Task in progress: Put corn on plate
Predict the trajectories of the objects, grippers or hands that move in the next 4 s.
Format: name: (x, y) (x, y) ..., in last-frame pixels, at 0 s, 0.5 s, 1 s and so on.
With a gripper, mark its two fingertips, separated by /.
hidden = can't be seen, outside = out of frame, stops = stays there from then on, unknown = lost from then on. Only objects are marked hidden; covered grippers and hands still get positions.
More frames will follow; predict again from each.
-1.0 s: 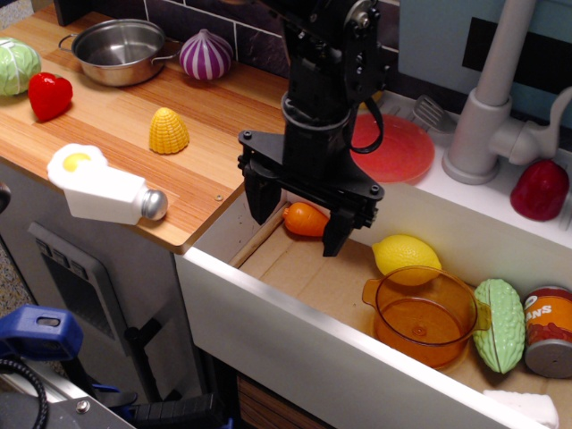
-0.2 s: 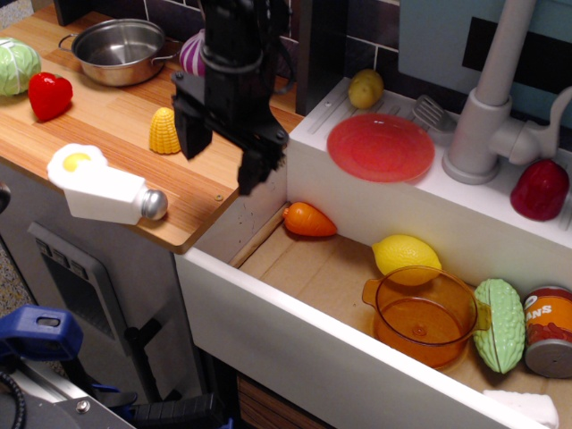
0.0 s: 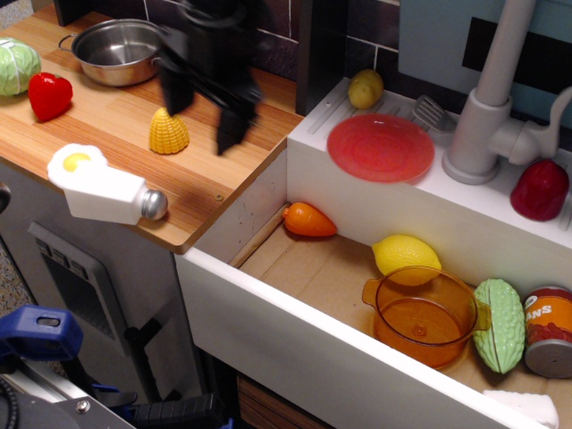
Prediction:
yellow toy corn: (168, 131) (168, 131) (168, 131) (168, 131) (168, 131) (170, 136) (240, 131) (324, 119) (352, 120)
black robot gripper: (173, 114)/(221, 154) (134, 74)/(175, 108) (127, 103)/(169, 131) (139, 114)/(178, 140) (148, 122)/(186, 146) (152, 132)/(181, 150) (229, 130)/(248, 152) (313, 115)/(332, 139) (342, 114)/(363, 139)

